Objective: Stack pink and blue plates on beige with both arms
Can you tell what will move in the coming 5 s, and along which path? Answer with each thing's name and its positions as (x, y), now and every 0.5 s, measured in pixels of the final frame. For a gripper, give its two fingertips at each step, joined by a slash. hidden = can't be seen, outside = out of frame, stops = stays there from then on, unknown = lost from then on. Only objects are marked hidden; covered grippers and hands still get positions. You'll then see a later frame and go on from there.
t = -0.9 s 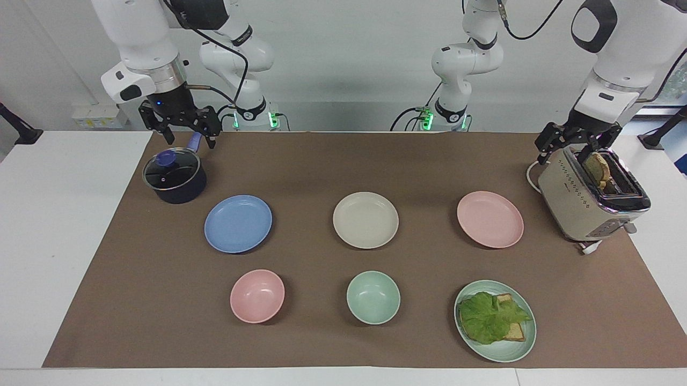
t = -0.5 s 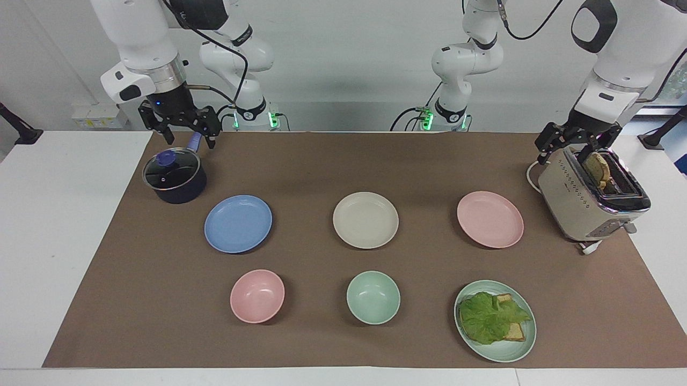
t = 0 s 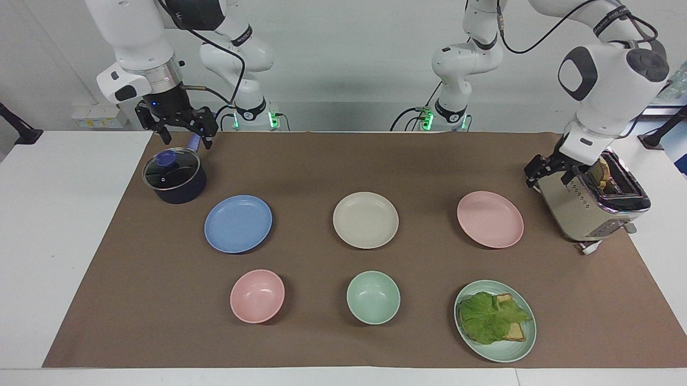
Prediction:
pink plate: (489, 219) (489, 219) (489, 219) (489, 219) (484, 212) (470, 206) (402, 210) (369, 218) stops
robot's left gripper: (532, 183)/(565, 180) (520, 213)/(547, 209) (505, 214)/(530, 209) (504, 210)/(519, 206) (511, 206)/(513, 206) (512, 192)/(514, 192) (425, 198)/(426, 197) (396, 210)/(405, 208) (430, 213)/(457, 207) (503, 187)/(536, 183) (531, 165)/(568, 162)
robot's right gripper: (169, 141)/(207, 146) (169, 141)/(207, 146) (169, 141)/(207, 146) (169, 141)/(207, 146) (169, 141)/(207, 146) (169, 141)/(207, 146) (169, 141)/(207, 146) (169, 142)/(207, 146) (167, 145)/(204, 149) (162, 189)/(196, 189) (184, 233)/(210, 232)

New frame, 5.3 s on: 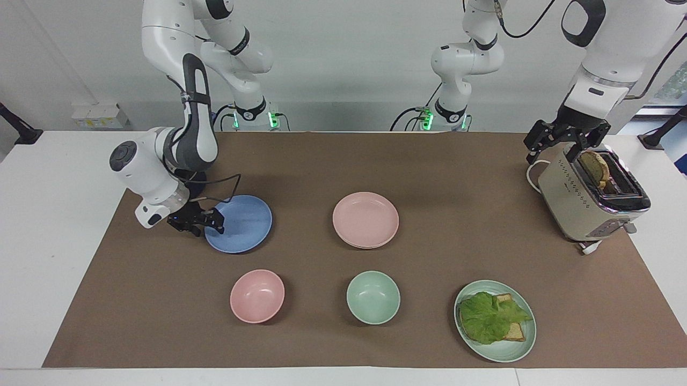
blue plate: (238, 224) (239, 224) (257, 222) (284, 218) (342, 215) (367, 211) (365, 217) stops
robot's right gripper: (199, 234)/(221, 232) (206, 230)/(222, 228) (209, 227)/(210, 227) (252, 219)/(254, 219) (312, 211)/(314, 211) (334, 213)/(335, 213) (331, 217)/(338, 216) (312, 214)/(340, 211) (233, 196)/(265, 198) (185, 155)/(221, 157) (175, 137)/(213, 140)

